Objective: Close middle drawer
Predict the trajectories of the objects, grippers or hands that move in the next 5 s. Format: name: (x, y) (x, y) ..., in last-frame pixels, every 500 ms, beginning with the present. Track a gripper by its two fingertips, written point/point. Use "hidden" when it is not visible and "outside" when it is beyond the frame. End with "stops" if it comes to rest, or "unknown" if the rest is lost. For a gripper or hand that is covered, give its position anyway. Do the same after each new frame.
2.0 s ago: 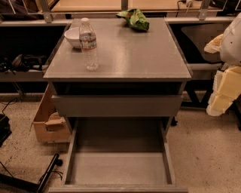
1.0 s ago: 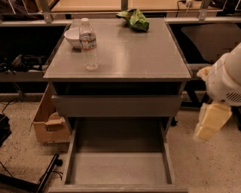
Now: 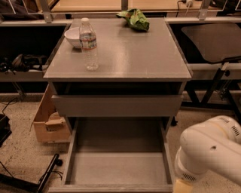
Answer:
gray drawer: (119, 158) (119, 158) (119, 158) (119, 158) (119, 158) (119, 158) (119, 158) (118, 157) (118, 155) (118, 152) (119, 149)
robot gripper: (181, 155)/(177, 191) outside outside outside outside outside outside outside (137, 190)/(135, 191) (135, 187)/(132, 191) (133, 184)/(130, 189)

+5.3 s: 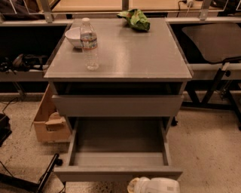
gray drawer: (119, 147) (118, 141) (118, 136) (118, 132) (118, 128) (118, 123) (118, 121) stops
robot gripper: (131, 182)/(128, 187) (127, 174)/(124, 180) (124, 167)/(122, 173) (123, 159)/(121, 164) (122, 149)/(120, 154) (121, 142)/(119, 147) (121, 141)/(119, 145) (122, 140)/(119, 147) (123, 138)/(118, 150) (124, 136)/(117, 154) (125, 135)/(116, 157)

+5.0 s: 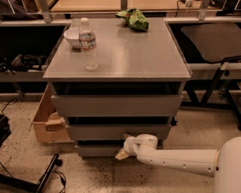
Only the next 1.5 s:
robot gripper: (125, 135)/(116, 157) (125, 143)/(121, 154) (140, 150)/(138, 158) (155, 155)/(153, 163)

